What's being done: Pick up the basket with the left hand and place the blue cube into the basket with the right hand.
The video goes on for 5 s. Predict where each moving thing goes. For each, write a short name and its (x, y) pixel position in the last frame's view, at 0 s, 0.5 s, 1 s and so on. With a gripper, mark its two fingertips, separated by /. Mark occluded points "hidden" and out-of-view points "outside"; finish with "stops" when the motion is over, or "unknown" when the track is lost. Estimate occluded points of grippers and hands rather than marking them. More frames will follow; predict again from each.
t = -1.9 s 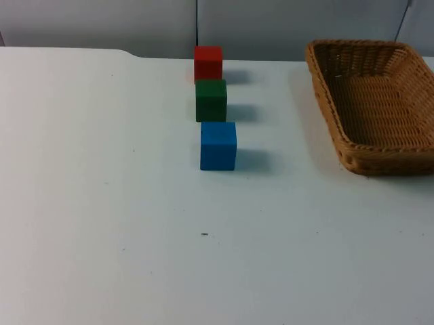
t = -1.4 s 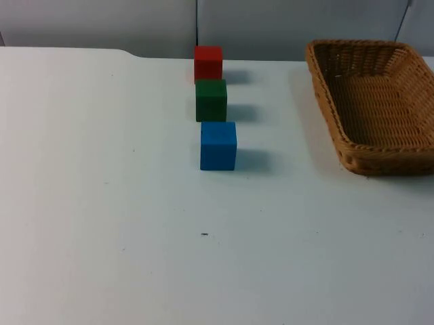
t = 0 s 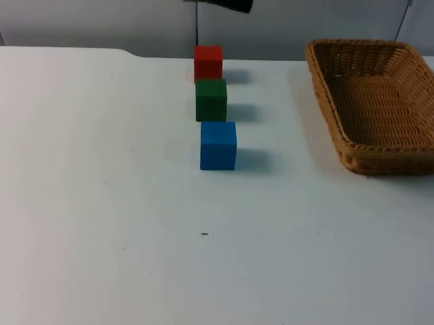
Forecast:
wicker basket: (385, 106) (385, 106) (385, 106) (385, 106) (385, 106) (388, 108) (393, 113) (382, 79) (370, 39) (359, 0) (343, 0)
robot's left gripper: (261, 11)/outside (303, 71)/(361, 63) (325, 116)/(382, 115) (313, 122)/(369, 121) (310, 141)/(365, 142) (315, 141)/(356, 140) (337, 134)/(344, 133) (316, 89)/(323, 88) (287, 15)/(295, 13) outside outside

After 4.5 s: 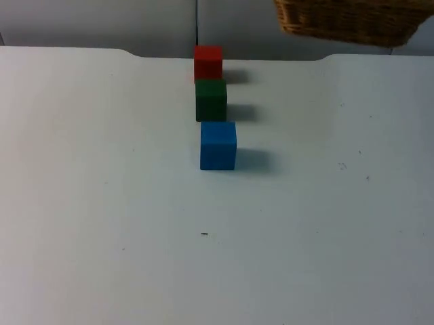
wicker basket: (359, 0) (343, 0) (327, 0) (293, 0) (185, 35) (71, 66) (35, 74) (39, 80) (44, 86) (50, 99) (53, 99)
robot's left gripper: outside outside outside outside (97, 41)/(106, 38) outside outside outside outside outside outside
robot's right gripper: outside outside outside outside outside outside outside outside outside outside (328, 32)/(395, 35)

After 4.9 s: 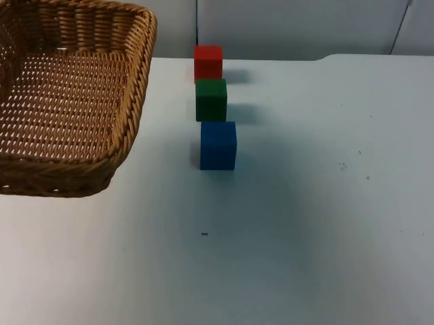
wicker basket: (53, 100) (54, 97) (54, 95) (56, 91) (56, 90) (56, 90) (56, 91) (57, 92) stops
blue cube: (218, 146) (218, 146) (218, 146) (218, 146) (222, 146) (222, 124) (226, 46) hidden hidden hidden hidden
robot's right gripper: outside (245, 118)/(306, 128) (195, 121)/(248, 130) (204, 138)/(253, 142) (203, 148)/(246, 151) (206, 145)/(236, 147) (201, 50)/(237, 53) outside outside (51, 1)/outside (54, 64)/(94, 56)

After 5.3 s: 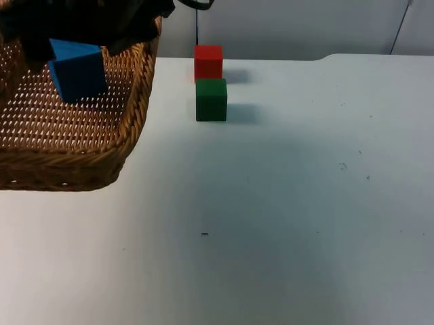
wicker basket: (59, 95) (59, 97) (68, 129) (71, 165) (73, 176) (75, 181) stops
blue cube: (77, 69) (76, 68) (89, 105) (96, 142) (97, 155) (96, 160) stops
robot's left gripper: outside outside outside outside outside outside/(1, 226) outside outside outside outside outside
robot's right gripper: (40, 63)/(100, 52) (41, 1)/outside outside outside outside outside outside outside outside outside outside

